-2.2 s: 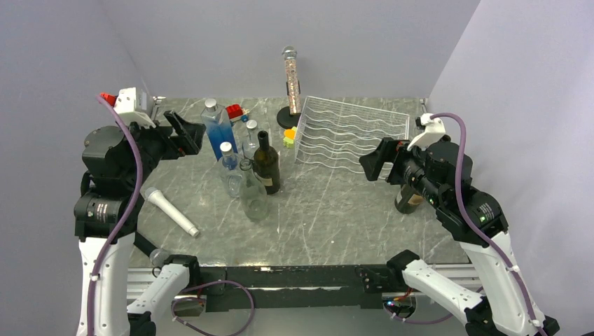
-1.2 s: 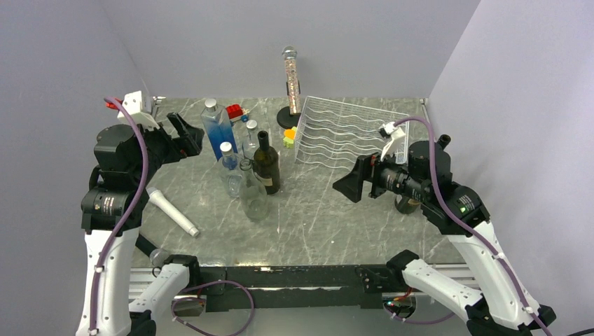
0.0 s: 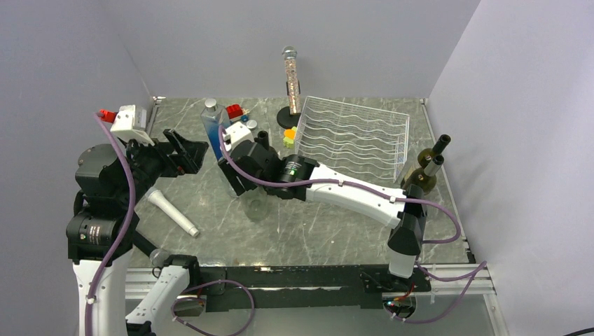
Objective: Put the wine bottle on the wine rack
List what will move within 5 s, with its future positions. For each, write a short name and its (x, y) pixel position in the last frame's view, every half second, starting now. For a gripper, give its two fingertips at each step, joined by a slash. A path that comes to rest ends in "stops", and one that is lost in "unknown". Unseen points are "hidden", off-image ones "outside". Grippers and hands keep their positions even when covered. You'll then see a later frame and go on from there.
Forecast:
clear glass wine bottle: (252, 193) (253, 193) (267, 198) (302, 212) (317, 224) (317, 224) (318, 231) (317, 228) (312, 218) (297, 207) (288, 213)
robot's left gripper: (176, 143)/(206, 142) (178, 145)/(208, 143) (198, 149)/(223, 152) (233, 166)/(246, 175) (272, 183)/(278, 198) (305, 205)/(306, 227) (321, 219)/(324, 246) (322, 223)/(325, 247) (316, 212)/(322, 239) (288, 190)/(298, 220) (275, 195)/(281, 225)
robot's right gripper: (234, 180)/(253, 166) (241, 174)/(250, 168) (259, 179)/(268, 173) (311, 188)/(320, 182) (318, 198)/(327, 192) (326, 194)/(335, 189) (323, 195)/(331, 189) (320, 191)/(328, 185) (322, 194)/(341, 176) (325, 183)/(346, 163) (309, 185)/(318, 178)

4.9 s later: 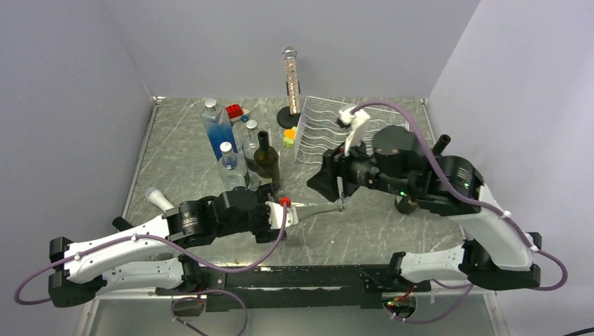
clear glass wine bottle: (290, 213) (285, 215) (283, 218) (282, 217) (281, 217) (283, 215) (289, 214) (295, 216) (302, 217) (315, 217) (323, 194)
robot's left gripper: (277, 195)/(283, 225) (273, 197)/(278, 227) (272, 201)/(275, 231) (271, 200)/(275, 229) (271, 203)/(274, 233) (272, 195)/(277, 227) (273, 195)/(279, 228) (278, 198)/(281, 231) (273, 191)/(278, 223) (262, 175)/(281, 206) (253, 171)/(282, 190)
robot's right gripper: (309, 181)/(323, 169) (306, 209)/(316, 198) (308, 239)/(319, 226) (301, 240)/(312, 226) (303, 244)/(311, 231) (306, 237)/(314, 225) (309, 238)/(317, 226) (312, 240)/(320, 229) (322, 242)/(331, 232) (336, 234)/(347, 226) (326, 214)/(338, 209)

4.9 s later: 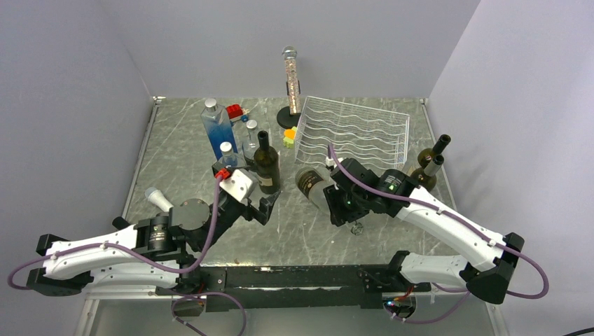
clear glass wine bottle: (324, 195) (313, 189) (315, 184) (318, 182) (319, 179) (313, 168) (309, 159) (309, 150) (308, 141) stops
robot's left gripper: (251, 167)/(280, 190) (254, 174)/(282, 191) (248, 174)/(277, 189) (245, 173)/(274, 186) (244, 173)/(273, 186) (242, 174)/(271, 187) (242, 175)/(270, 188) (239, 175)/(267, 187) (237, 174)/(264, 186) (245, 175)/(274, 188) (241, 174)/(269, 187)
robot's right gripper: (333, 220)/(346, 215) (320, 213)/(332, 210) (318, 208)/(330, 205) (321, 205)/(333, 203) (319, 201)/(330, 200) (313, 195)/(325, 194) (304, 182)/(315, 183) (301, 169)/(312, 171) (298, 159)/(308, 162) (289, 155)/(306, 160) (284, 155)/(307, 162)

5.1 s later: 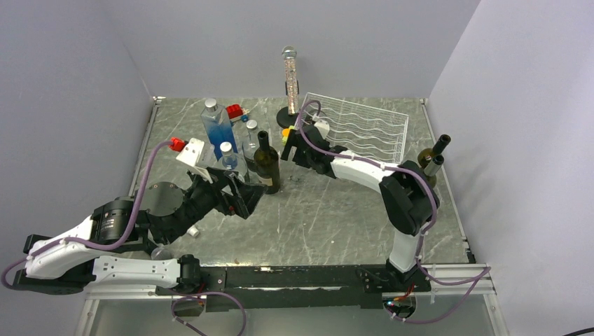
dark green wine bottle: (267, 167) (267, 167) (267, 167) (267, 167) (267, 167) (268, 170) (278, 184) (293, 202) (302, 217) (303, 226) (304, 228)
robot's left gripper: (239, 173)/(267, 185) (232, 169)/(259, 179) (240, 174)/(268, 187) (232, 169)/(263, 178) (222, 167)/(252, 173) (226, 180)/(258, 189) (235, 193)/(262, 202) (279, 213)/(300, 229) (295, 217)/(311, 235) (305, 223)/(318, 246) (302, 221)/(314, 245)
robot's right gripper: (284, 155)/(306, 161) (296, 142)/(321, 145) (306, 162)/(330, 157) (265, 152)/(286, 140) (257, 144)/(270, 136) (259, 141)/(267, 137) (266, 156)/(274, 153) (295, 166)/(302, 162) (306, 178)/(312, 175) (307, 187)/(312, 184) (306, 189)/(320, 182)

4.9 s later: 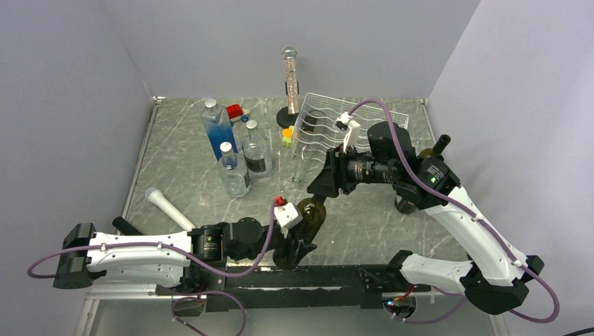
dark green wine bottle: (303, 226) (301, 224) (297, 219) (296, 220) (297, 219) (294, 219) (298, 214) (320, 196) (329, 196) (342, 189) (347, 185)
robot's left gripper: (303, 222)/(316, 245) (303, 205)/(309, 233) (293, 201)/(291, 228) (296, 203)/(290, 228) (296, 201)/(290, 225) (294, 201)/(287, 225) (302, 193)/(296, 222) (303, 199)/(298, 230) (300, 181)/(316, 217) (307, 189)/(329, 219) (285, 187)/(310, 205)
robot's right gripper: (307, 189)/(316, 184) (325, 167)/(348, 158) (345, 206)/(360, 194) (332, 235)/(344, 219) (321, 248)/(332, 232) (322, 251)/(327, 245) (326, 244)/(331, 238) (339, 231)/(347, 226) (345, 234)/(353, 231) (348, 224)/(356, 223) (348, 214)/(356, 214)

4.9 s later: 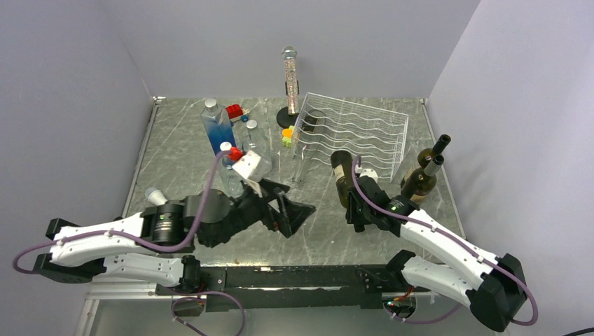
dark green wine bottle: (347, 186) (346, 178) (344, 164) (337, 153) (333, 147) stops
robot's left gripper: (290, 188)/(315, 207) (287, 195)/(314, 210) (292, 196)/(320, 213) (287, 197)/(314, 214) (278, 198)/(305, 213) (271, 196)/(298, 209) (266, 195)/(292, 209) (255, 189)/(284, 197) (243, 178)/(272, 177) (259, 176)/(286, 180) (263, 176)/(290, 183)
robot's right gripper: (348, 215)/(356, 215) (342, 207)/(350, 207) (337, 191)/(344, 192) (328, 176)/(336, 177) (323, 169)/(330, 171) (319, 167)/(330, 171) (316, 161)/(339, 168) (330, 159)/(356, 160) (325, 169)/(349, 166) (387, 145)/(420, 151) (423, 162)/(453, 176)

